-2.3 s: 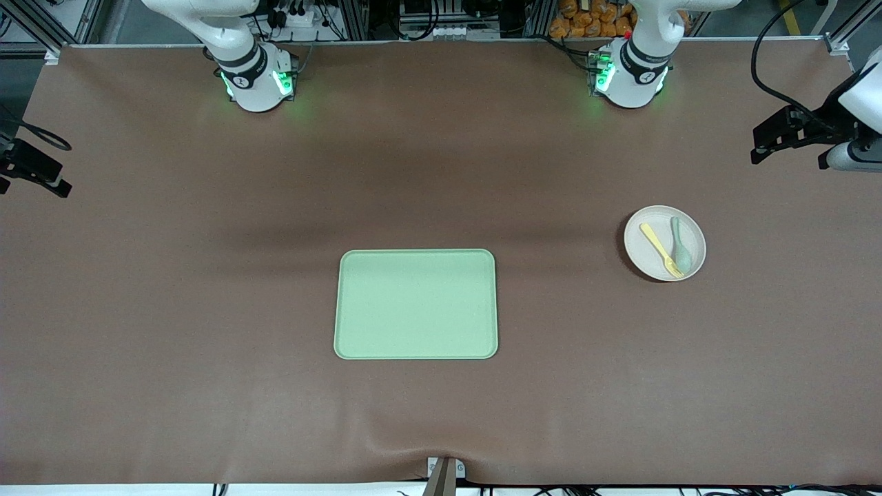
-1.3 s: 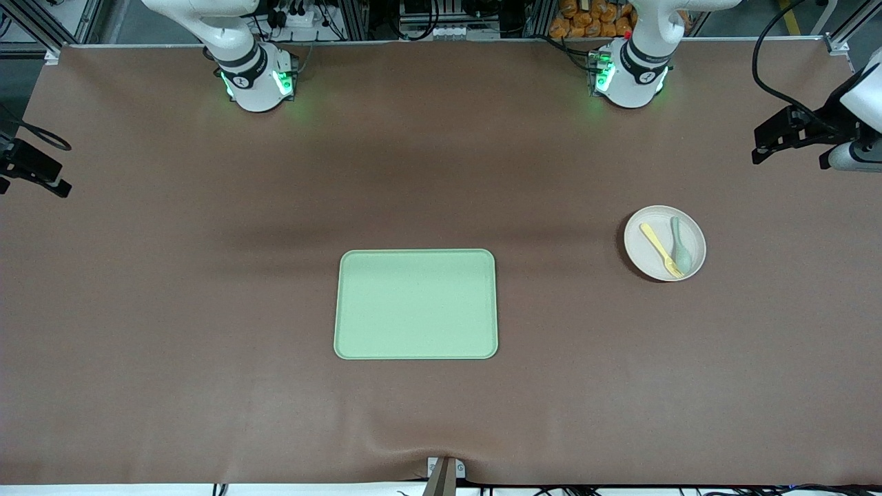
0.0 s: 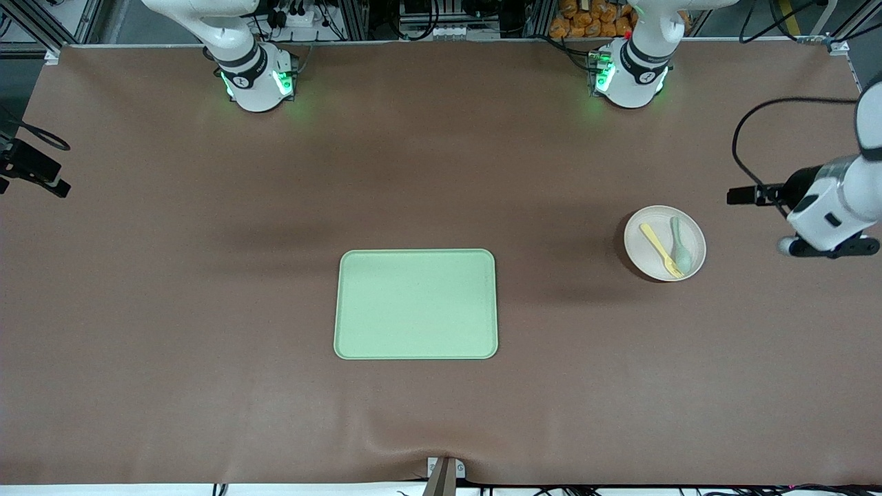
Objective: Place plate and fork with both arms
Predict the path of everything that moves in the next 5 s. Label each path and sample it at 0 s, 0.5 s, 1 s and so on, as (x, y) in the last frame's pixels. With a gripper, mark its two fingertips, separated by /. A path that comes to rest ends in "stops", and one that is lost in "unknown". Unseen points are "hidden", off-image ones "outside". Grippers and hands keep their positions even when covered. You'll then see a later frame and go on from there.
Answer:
round beige plate: (664, 244) (664, 244) (664, 244) (664, 244) (664, 244) (664, 244) (665, 244) (666, 245) (666, 246) (663, 258) (644, 287)
yellow fork: (660, 249) (660, 249) (660, 249) (660, 249) (660, 249) (660, 249) (660, 250) (661, 251) (662, 252) (659, 265) (638, 296)
green spoon: (679, 245) (679, 245) (679, 245) (679, 245) (679, 245) (679, 245) (680, 246) (681, 247) (683, 247) (680, 259) (664, 286)
robot's left gripper: (730, 198)/(778, 197) (720, 228)/(763, 224) (706, 231)/(744, 227) (699, 236)/(735, 233) (699, 242)/(734, 239) (689, 246)/(724, 244) (688, 246)/(717, 245) (696, 245)/(704, 245) (697, 245)/(703, 245) (698, 256)/(701, 256) (686, 280)/(688, 280)

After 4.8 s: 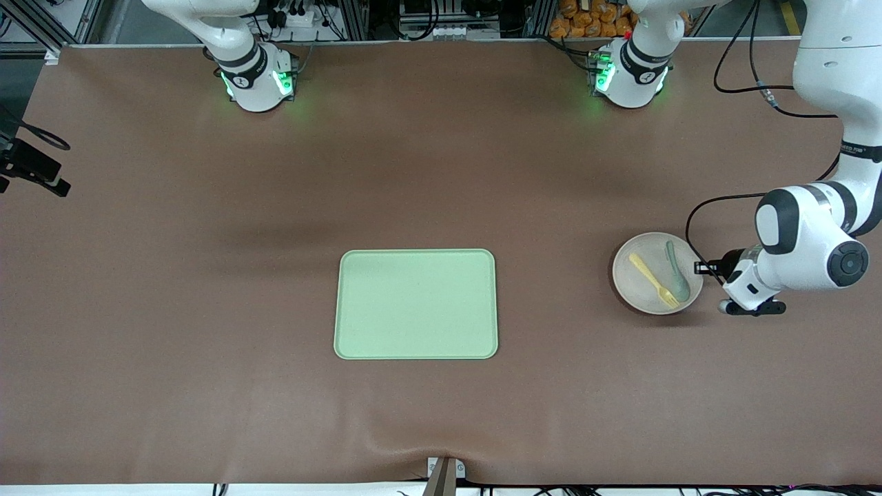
round beige plate: (657, 273) (628, 301) (563, 314) (506, 321) (473, 320) (455, 312) (444, 305) (437, 302) stops
yellow fork: (653, 280) (620, 312) (554, 324) (498, 332) (466, 330) (448, 321) (438, 314) stops
green spoon: (677, 273) (649, 298) (584, 311) (527, 318) (494, 317) (476, 309) (465, 302) (457, 299) (453, 297) (448, 290) (445, 288)
robot's left gripper: (696, 269)/(698, 269) (670, 296)/(672, 296) (606, 314)/(608, 314) (544, 313)/(546, 313) (506, 312)/(508, 312) (494, 305)/(496, 305) (482, 298)/(484, 298) (474, 296)/(476, 297) (469, 296)/(478, 296) (466, 308)/(500, 307) (485, 316)/(523, 315)
robot's right gripper: (6, 187)/(64, 191) (6, 187)/(64, 191) (6, 187)/(64, 191) (6, 187)/(64, 191) (6, 187)/(64, 191) (5, 187)/(63, 191) (4, 187)/(62, 191) (4, 187)/(62, 191) (4, 187)/(62, 191) (7, 188)/(64, 192) (43, 201)/(99, 202)

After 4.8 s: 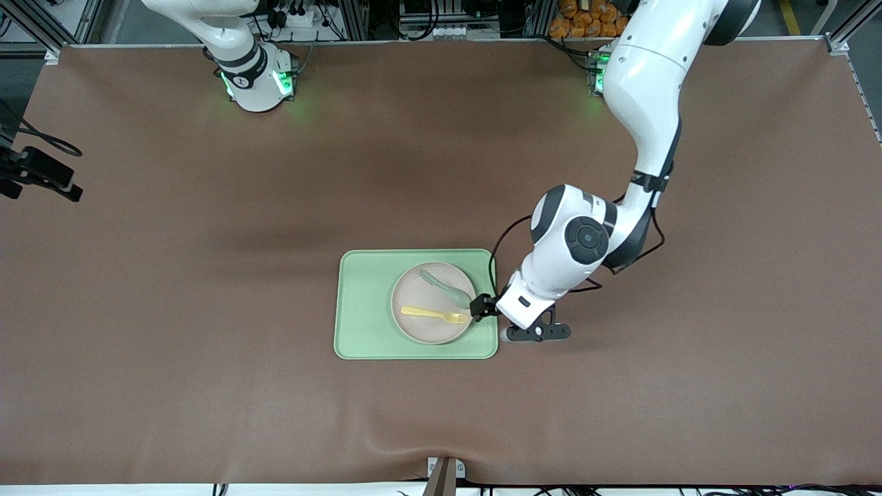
robot's left gripper: (477, 317)/(515, 315) (509, 308)/(549, 305) (562, 283)/(606, 278) (635, 235)/(685, 229) (703, 204)/(754, 198) (759, 181)/(816, 178) (753, 147)/(814, 146) (756, 125)/(818, 125) (752, 138)/(815, 140) (733, 160)/(793, 164) (729, 159)/(789, 164)
robot's right gripper: (20, 194)/(77, 196) (90, 219)/(144, 216) (113, 225)/(164, 220) (125, 233)/(175, 228) (149, 233)/(198, 225) (185, 249)/(233, 239) (223, 263)/(270, 262) (244, 269)/(289, 272) (294, 284)/(335, 295) (316, 298)/(343, 328) (306, 304)/(324, 340)

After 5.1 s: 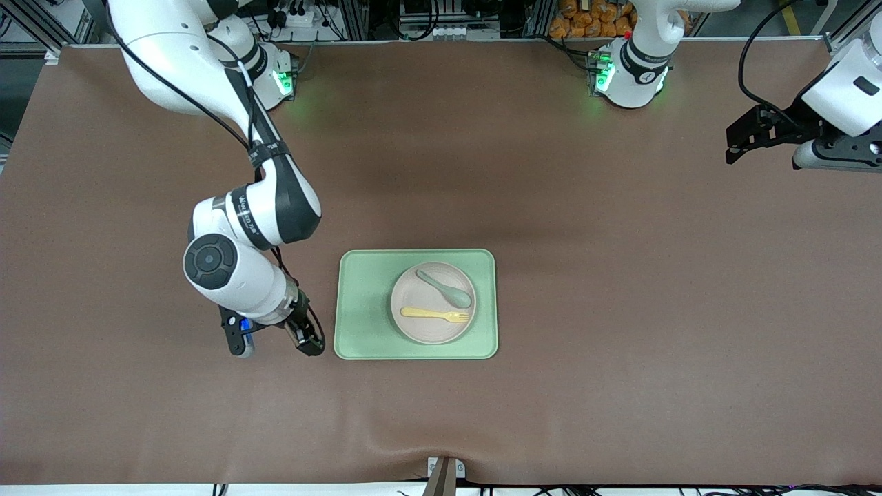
robot's right gripper: (304, 305)/(319, 343) (314, 312)/(316, 354) (354, 319)/(352, 360) (393, 336)/(389, 375) (415, 324)/(409, 363) (435, 306)/(429, 343) (438, 303)/(433, 333) (442, 301)/(437, 327) (445, 302)/(442, 320) (444, 307)/(443, 310) (437, 309)/(437, 313)

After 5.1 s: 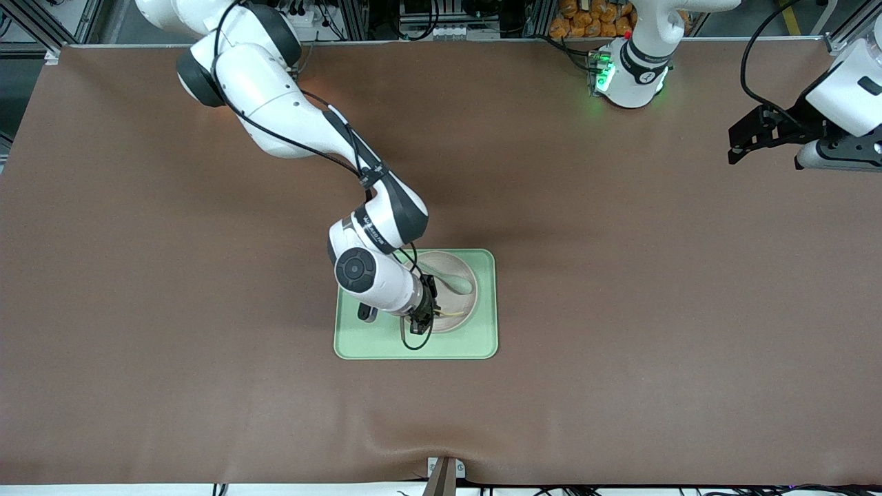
yellow fork: (430, 311) (411, 307) (392, 303) (379, 300) (372, 301) stops
robot's right gripper: (436, 310)/(435, 313) (416, 308)/(416, 311) (400, 295)/(402, 298) (381, 286)/(384, 288) (372, 290)/(375, 290) (356, 296)/(372, 300) (318, 306)/(354, 319) (268, 312)/(305, 331) (195, 281)/(240, 300) (76, 261)/(129, 273) (51, 234)/(107, 240)

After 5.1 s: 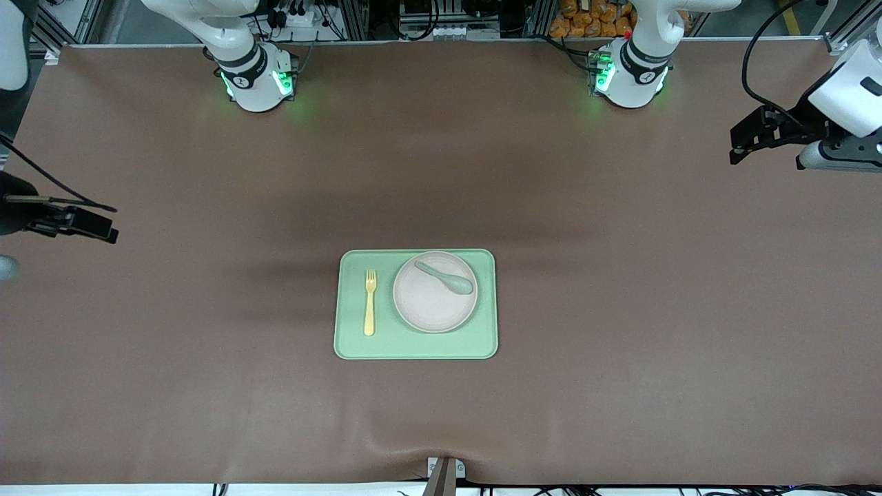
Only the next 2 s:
robot's right gripper: (57, 231)/(112, 237) (87, 196)/(140, 200) (66, 193)/(121, 198) (44, 198)/(99, 205) (43, 198)/(99, 205)

